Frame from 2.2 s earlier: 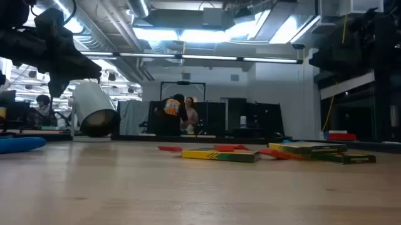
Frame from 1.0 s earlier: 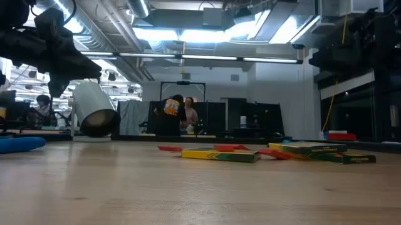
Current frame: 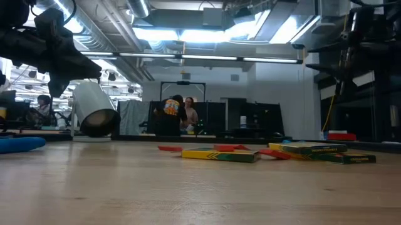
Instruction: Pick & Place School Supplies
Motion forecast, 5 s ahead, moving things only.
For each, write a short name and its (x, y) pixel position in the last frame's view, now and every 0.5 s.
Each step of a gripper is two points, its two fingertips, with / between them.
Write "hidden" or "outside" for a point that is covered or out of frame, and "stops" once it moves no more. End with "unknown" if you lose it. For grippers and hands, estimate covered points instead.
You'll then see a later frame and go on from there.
yellow and green crayon box: (307, 148) (307, 148) (307, 148) (307, 148) (307, 148) (307, 148) (307, 148) (306, 148) (304, 149) (294, 142) (279, 127)
robot's left gripper: (100, 75)/(101, 71) (104, 71)/(105, 67) (107, 24)/(105, 18) (120, 49)/(121, 42) (142, 23)/(146, 1) (151, 22)/(155, 2) (151, 21)/(155, 1) stops
robot's right gripper: (306, 53)/(305, 66) (305, 58)/(305, 70) (314, 9)/(308, 23) (321, 85)/(328, 98) (315, 120)/(323, 135) (309, 122)/(320, 140) (301, 135)/(314, 149) (288, 141)/(300, 156) (286, 142)/(297, 155) (288, 145)/(288, 145) (260, 105)/(260, 105)

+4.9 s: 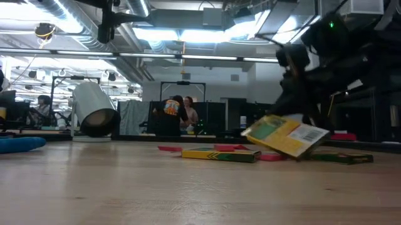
yellow and green crayon box: (286, 136) (249, 89) (204, 13) (200, 7) (197, 2) (195, 0) hidden hidden hidden hidden hidden
robot's left gripper: (151, 19)/outside (143, 36)/(148, 16) (160, 11)/outside (179, 14)/outside (184, 0)/outside outside (115, 6)/(115, 3) outside outside outside outside
robot's right gripper: (266, 115)/(266, 115) (235, 54)/(235, 54) outside outside outside outside outside stops

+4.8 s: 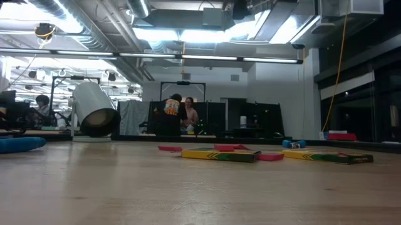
yellow and green crayon box: (327, 157) (327, 157) (327, 157) (327, 157) (327, 157) (327, 157) (327, 157) (327, 157) (327, 157) (320, 157) (312, 157)
robot's left gripper: outside outside outside outside outside (34, 38)/(32, 22) (95, 24)/(99, 10) (109, 24)/(114, 8) (114, 22)/(119, 6) (116, 21)/(121, 4) (118, 27)/(124, 10)
robot's right gripper: outside outside outside outside outside outside/(206, 2) (278, 74)/(283, 84) (323, 115)/(331, 120) (344, 141)/(353, 146) (314, 140)/(324, 148) (316, 145)/(328, 151)

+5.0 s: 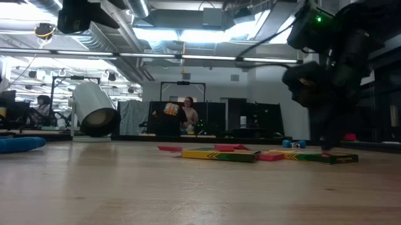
yellow and green crayon box: (312, 157) (312, 157) (311, 157) (311, 157) (308, 157) (290, 156) stops
yellow and green crayon box: (221, 155) (221, 155) (221, 155) (221, 155) (221, 155) (206, 155) stops
pink eraser: (270, 157) (270, 157) (270, 157) (269, 157) (267, 157) (257, 156) stops
pink eraser: (224, 148) (224, 148) (224, 148) (224, 148) (224, 148) (211, 148) stops
robot's left gripper: (118, 27)/(124, 10) (122, 27)/(128, 10) (123, 27)/(129, 10) (125, 24)/(131, 6) (126, 22)/(131, 4) (126, 22)/(131, 4) (119, 37)/(126, 20) (164, 61)/(169, 52) (194, 93)/(195, 93) (181, 126)/(182, 126) (178, 131)/(178, 131)
robot's right gripper: (316, 145)/(328, 151) (340, 155)/(351, 158) (341, 154)/(351, 158) (327, 148)/(339, 154) (323, 154)/(335, 160) (292, 136)/(304, 147) (302, 136)/(315, 143) (320, 147)/(333, 151) (321, 147)/(335, 151) (315, 143)/(329, 149) (312, 141)/(324, 147)

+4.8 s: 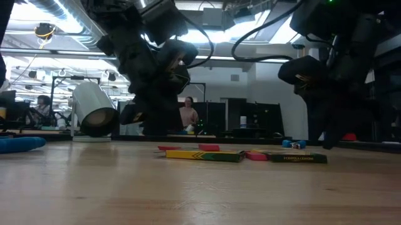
yellow and green crayon box: (289, 156) (292, 156) (294, 156) (294, 156) (291, 156) (264, 149) (247, 145) stops
robot's left gripper: (179, 131)/(179, 131) (187, 141)/(187, 141) (195, 152)/(195, 152) (194, 153)/(194, 153) (195, 153)/(195, 153) (195, 153)/(195, 153) (192, 147)/(193, 147) (220, 101)/(226, 87) (218, 131)/(231, 114) (222, 136)/(234, 120) (232, 143)/(244, 127)
robot's right gripper: (313, 142)/(327, 149) (310, 140)/(322, 147) (312, 141)/(324, 147) (331, 153)/(344, 157) (318, 154)/(330, 158) (263, 125)/(273, 132) (253, 113)/(263, 120) (266, 120)/(276, 126) (277, 124)/(287, 129) stops

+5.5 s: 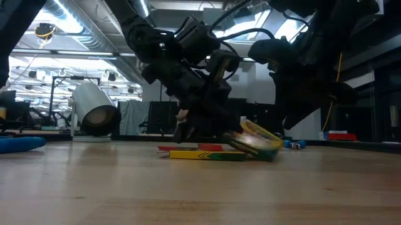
yellow and green crayon box: (252, 141) (231, 120) (150, 84) (52, 31) (0, 14) hidden hidden hidden hidden hidden hidden
robot's left gripper: (238, 134)/(239, 133) (225, 119)/(225, 118) (137, 70)/(137, 70) (28, 12)/(28, 12) outside outside outside outside outside outside outside
robot's right gripper: (277, 124)/(287, 129) (283, 107)/(293, 113) (306, 95)/(317, 101) (302, 93)/(313, 99) (299, 91)/(309, 97) (298, 91)/(308, 97) (295, 89)/(305, 95) (294, 88)/(304, 94) (294, 88)/(304, 94) (292, 86)/(302, 93) (288, 83)/(298, 91)

